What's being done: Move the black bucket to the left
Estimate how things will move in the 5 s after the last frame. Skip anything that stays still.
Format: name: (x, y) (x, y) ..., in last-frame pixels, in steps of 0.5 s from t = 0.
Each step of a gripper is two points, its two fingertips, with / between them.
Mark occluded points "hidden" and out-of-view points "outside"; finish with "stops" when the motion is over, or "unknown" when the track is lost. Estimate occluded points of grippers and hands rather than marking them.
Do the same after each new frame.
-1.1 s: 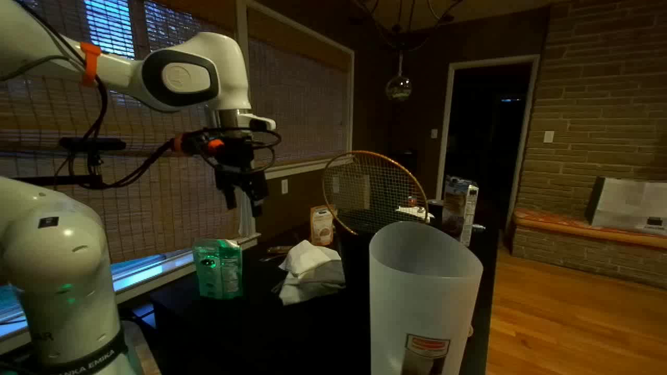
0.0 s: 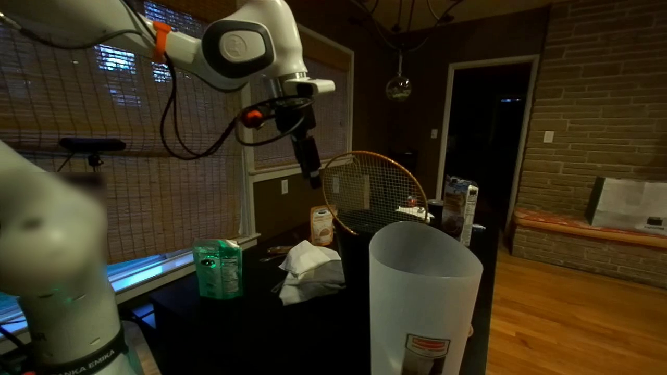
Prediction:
black bucket: (375, 264) (375, 264) (375, 264) (375, 264) (375, 264) (375, 264) (372, 260) (365, 253) (345, 197) (318, 186) (291, 196)
orange racket head: (375, 196) (375, 196) (375, 196) (375, 196) (375, 196) (375, 196) (368, 191) (354, 183) (332, 130) (309, 121) (288, 134)
gripper: (318, 187)/(310, 179) (349, 224)/(351, 210) (351, 219)/(358, 203) (347, 227)/(358, 205) (344, 250)/(358, 226) (346, 261)/(358, 240) (354, 251)/(358, 244) (344, 239)/(344, 238) (339, 184)/(339, 183) (301, 152)/(301, 151) (297, 167)/(297, 166)

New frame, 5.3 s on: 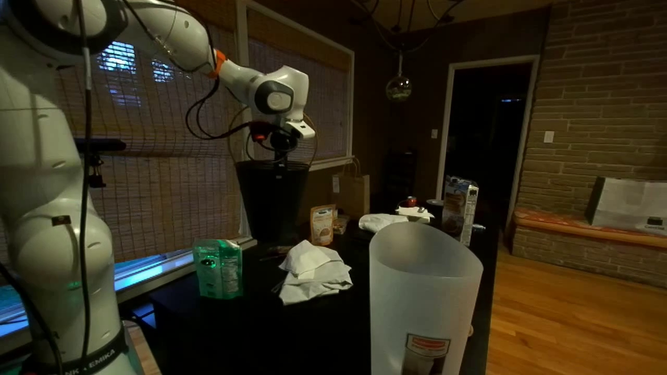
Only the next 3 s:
black bucket: (272, 202) (253, 215) (251, 228) (251, 233) stops
orange racket head: (273, 142) (254, 154) (251, 166) (249, 173) (249, 178) (255, 180) (258, 180)
gripper: (278, 184)/(278, 183) (257, 190)/(257, 190) (264, 203)/(264, 202) (265, 209)/(265, 208) (266, 214)/(264, 211) (283, 194)/(277, 186) unknown

